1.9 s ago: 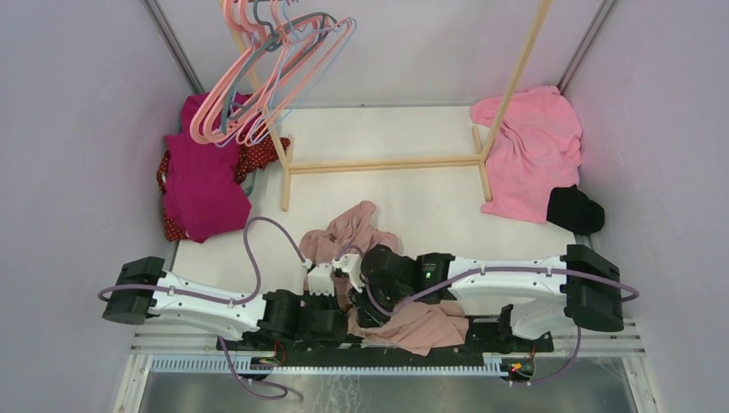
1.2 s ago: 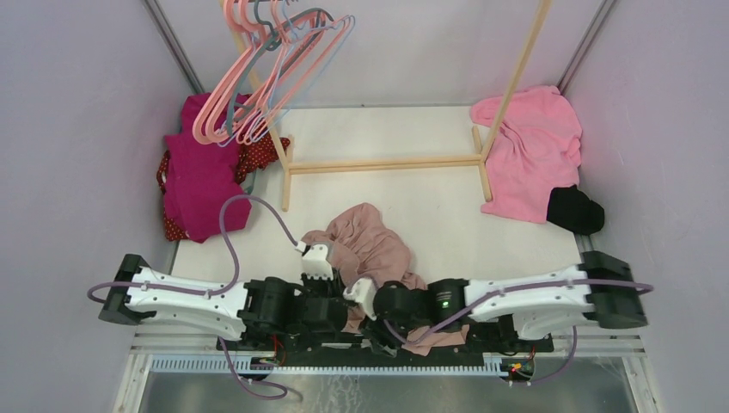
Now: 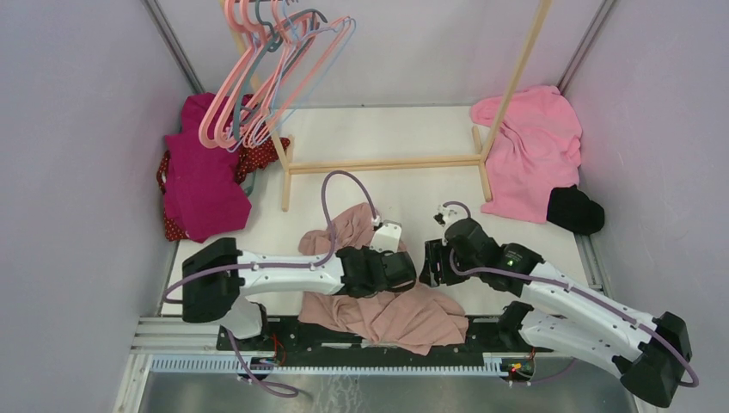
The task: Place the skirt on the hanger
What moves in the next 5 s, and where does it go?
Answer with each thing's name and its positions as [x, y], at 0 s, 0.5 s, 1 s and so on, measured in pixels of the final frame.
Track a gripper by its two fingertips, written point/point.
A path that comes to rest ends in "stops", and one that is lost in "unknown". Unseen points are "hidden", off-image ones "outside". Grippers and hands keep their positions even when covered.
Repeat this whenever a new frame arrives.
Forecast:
dusty pink pleated skirt: [376, 287] [359, 285] [351, 285] [348, 284] [368, 245] [390, 205] [403, 226] [415, 250] [421, 255] stops
robot's left gripper: [380, 273]/[380, 273] [330, 271]/[330, 271] [324, 277]/[324, 277] [334, 261]/[334, 261] [356, 185]/[356, 185] [325, 108]/[327, 108] [350, 156]/[358, 157] [359, 200]/[366, 202] [386, 231]/[390, 232] [371, 227]/[376, 227] [358, 225]/[364, 226]
robot's right gripper: [420, 279]/[437, 275] [393, 277]/[406, 271] [356, 266]/[368, 256] [358, 280]/[362, 276] [373, 185]/[373, 185] [411, 148]/[411, 148] [431, 155]/[431, 155] [442, 249]/[443, 248] [437, 252]/[447, 248] [403, 255]/[419, 249] [411, 258]/[426, 251]

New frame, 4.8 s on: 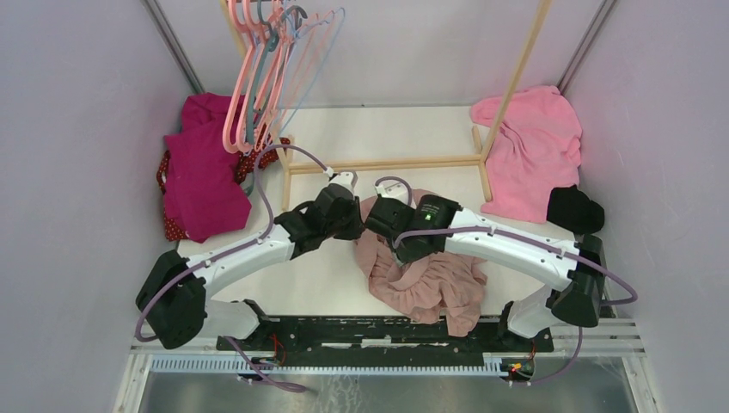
dusty pink pleated skirt: [421, 258] [421, 259] [421, 260] [420, 260] [420, 260] [419, 260] [415, 246] [398, 189] [397, 210] [395, 227] [395, 227]
robot's left gripper: [358, 227]/[363, 227] [359, 227]/[364, 227] [384, 220]/[389, 221] [399, 222]/[404, 223] [396, 227]/[401, 229] [391, 234]/[395, 236] [386, 191]/[386, 191] [372, 104]/[372, 104] [347, 189]/[347, 189] [336, 207]/[346, 208] [266, 82]/[285, 77]
robot's right gripper: [405, 256]/[421, 249] [421, 263]/[428, 259] [441, 267]/[441, 267] [449, 267]/[449, 267] [448, 267]/[448, 267] [448, 267]/[448, 267] [445, 247]/[445, 247] [452, 140]/[452, 140] [452, 203]/[452, 203] [440, 228]/[463, 222] [438, 210]/[461, 204]

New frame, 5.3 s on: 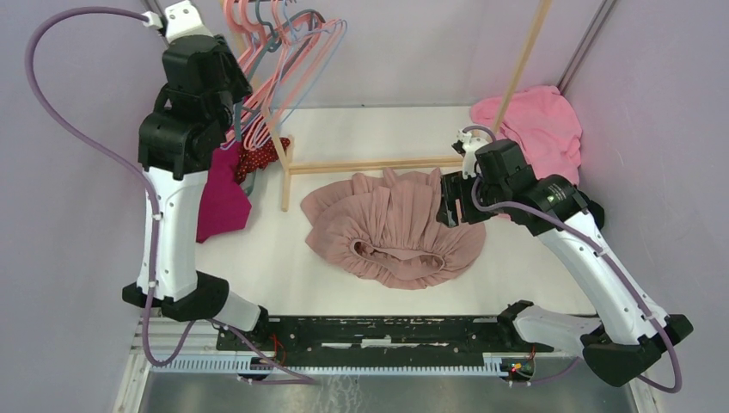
thick pink plastic hanger: [237, 78] [246, 78] [257, 76] [271, 70] [278, 66] [273, 66] [265, 68] [259, 73] [253, 77] [255, 75] [257, 73]
bunch of pink and blue hangers: [277, 72] [281, 72] [287, 70] [296, 65] [301, 62] [300, 64] [296, 66] [290, 69] stops
robot's left gripper: [218, 78]/[236, 71] [202, 73]/[218, 66] [227, 82]/[243, 77] [258, 80]/[272, 76] [295, 70]/[309, 68] [269, 76]/[284, 72] [259, 72]/[278, 67] [257, 82]/[275, 77] [256, 83]/[273, 78] [248, 81]/[266, 76] [255, 86]/[270, 81]
robot's right gripper: [438, 217]/[461, 211] [435, 224]/[457, 218] [433, 227]/[455, 221] [433, 230]/[455, 223] [433, 230]/[455, 224] [432, 232]/[453, 226] [429, 232]/[451, 226] [430, 236]/[451, 230] [428, 237]/[449, 231] stops

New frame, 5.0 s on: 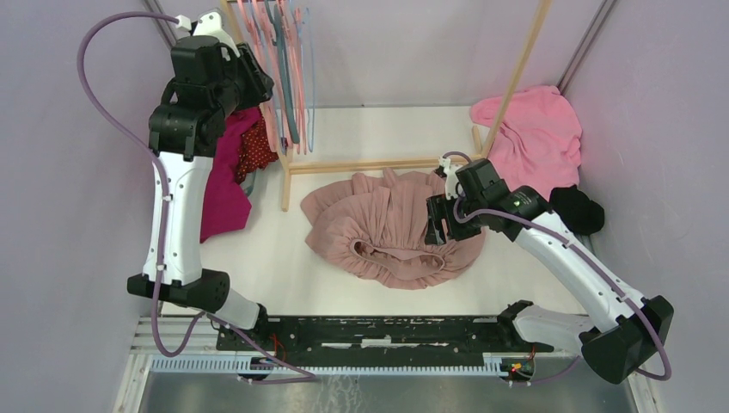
thick pink plastic hanger: [257, 73] [256, 74] [254, 76] [253, 77] [251, 78] [250, 80] [252, 75] [249, 74] [244, 78] [244, 113] [258, 162]
robot's left gripper: [255, 85]/[270, 81] [254, 84]/[262, 81] [255, 83]/[260, 82] [260, 82]/[261, 82] [250, 77]/[250, 77] [251, 84]/[252, 84] [260, 79]/[260, 79] [260, 78]/[260, 78] [253, 75]/[254, 75] [238, 116]/[239, 116] [251, 191]/[252, 191]

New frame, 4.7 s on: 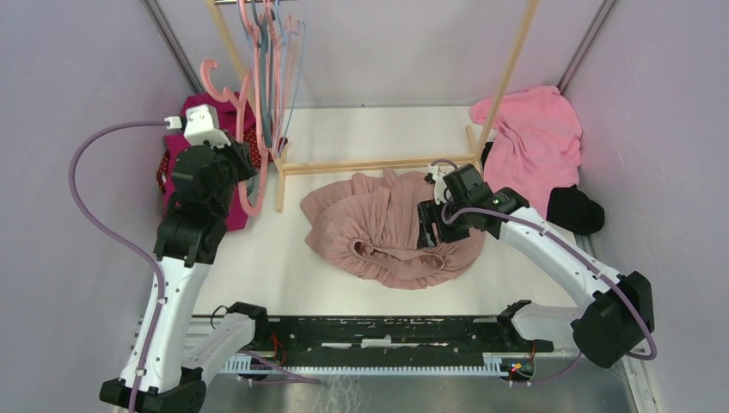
thick pink plastic hanger: [245, 135] [267, 180] [289, 226] [306, 267] [313, 296] [316, 299] [319, 294] [319, 295] [318, 292] [319, 287] [322, 286]
robot's left gripper: [244, 145]/[245, 144] [257, 208]/[258, 208] [287, 239]/[287, 239] [286, 277]/[286, 277] [295, 303]/[296, 303] [300, 295]/[300, 295] [301, 293]/[302, 293] [301, 296]/[301, 296] [301, 294]/[301, 294] [302, 288]/[303, 288] [303, 287]/[303, 287]
robot's right gripper: [419, 246]/[438, 240] [421, 246]/[441, 242] [422, 251]/[442, 245] [413, 245]/[432, 235] [421, 254]/[441, 245] [424, 256]/[443, 247] [417, 258]/[435, 248] [411, 264]/[427, 253] [417, 260]/[428, 252] [423, 246]/[423, 246] [420, 232]/[420, 232]

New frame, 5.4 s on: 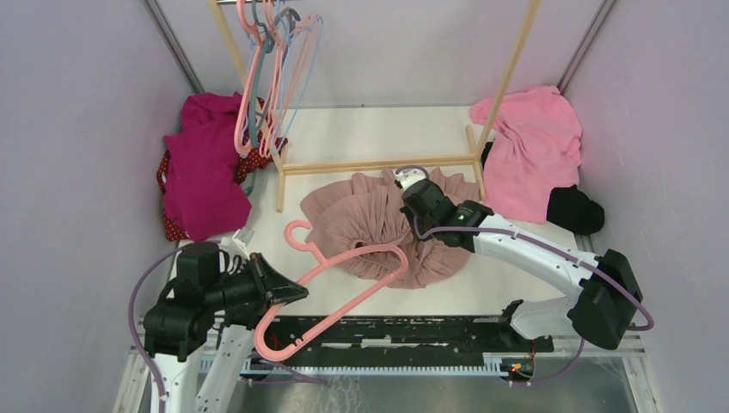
dusty pink pleated skirt: [393, 225] [393, 224] [394, 219] [392, 217] [390, 228] [388, 231] [390, 233] [400, 229] [407, 234] [415, 244] [421, 253]
thick pink plastic hanger: [327, 289] [325, 281] [318, 243] [316, 235] [318, 252] [295, 205] [319, 226] [346, 236] [357, 248] [361, 263] [364, 276]
robot's left gripper: [307, 290]/[307, 290] [307, 282]/[308, 282] [297, 248]/[298, 247] [294, 242]/[294, 242] [296, 259]/[297, 259] [279, 211]/[280, 211] [306, 224]/[306, 224] [339, 241]/[339, 241] [344, 241]/[344, 241] [346, 252]/[346, 252] [352, 282]/[352, 282]
robot's right gripper: [418, 226]/[418, 226] [418, 225]/[418, 225] [417, 235]/[417, 235] [405, 231]/[405, 231] [383, 226]/[383, 226] [383, 227]/[383, 227] [378, 224]/[378, 224] [389, 220]/[389, 220] [401, 222]/[401, 222] [401, 218]/[401, 218] [411, 250]/[411, 250]

